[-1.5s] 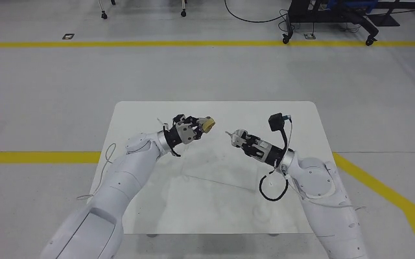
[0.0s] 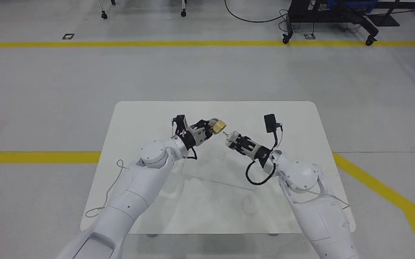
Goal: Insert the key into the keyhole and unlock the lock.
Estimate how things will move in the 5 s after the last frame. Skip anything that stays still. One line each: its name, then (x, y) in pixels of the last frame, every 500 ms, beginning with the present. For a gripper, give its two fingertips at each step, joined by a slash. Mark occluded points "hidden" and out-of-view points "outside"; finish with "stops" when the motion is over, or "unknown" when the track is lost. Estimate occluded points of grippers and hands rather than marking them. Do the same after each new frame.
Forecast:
small silver key: (227, 135) (226, 134) (224, 133) (223, 132) (223, 132) (223, 131) (223, 130) (223, 131) (223, 131) (222, 130) (219, 126)
robot's right gripper: (227, 136)/(227, 136) (226, 134)/(226, 134) (224, 134)/(224, 134) (221, 132)/(221, 132) (228, 125)/(231, 141) (239, 123)/(224, 149) (228, 130)/(221, 144) (226, 128)/(221, 139) (221, 133)/(221, 134) (225, 130)/(225, 130) (231, 128)/(230, 128)

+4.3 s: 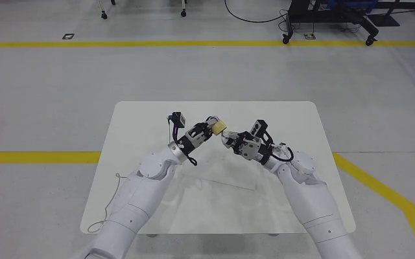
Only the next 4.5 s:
brass padlock: (217, 125) (213, 121) (209, 118) (207, 123) (210, 140) (213, 157) stops
small silver key: (223, 131) (220, 127) (217, 123) (215, 128) (215, 146) (216, 164) stops
robot's left gripper: (219, 118)/(219, 118) (219, 118)/(219, 118) (214, 117)/(214, 116) (200, 108)/(200, 108) (212, 134)/(212, 134) (214, 150)/(214, 150) (194, 140)/(216, 138) (157, 127)/(181, 122) (144, 123)/(170, 117) (133, 121)/(166, 119)
robot's right gripper: (222, 133)/(222, 133) (228, 129)/(228, 129) (239, 119)/(231, 132) (263, 107)/(237, 139) (263, 107)/(237, 139) (263, 107)/(237, 139) (263, 107)/(237, 139) (263, 107)/(237, 139) (257, 113)/(244, 137) (292, 110)/(301, 123)

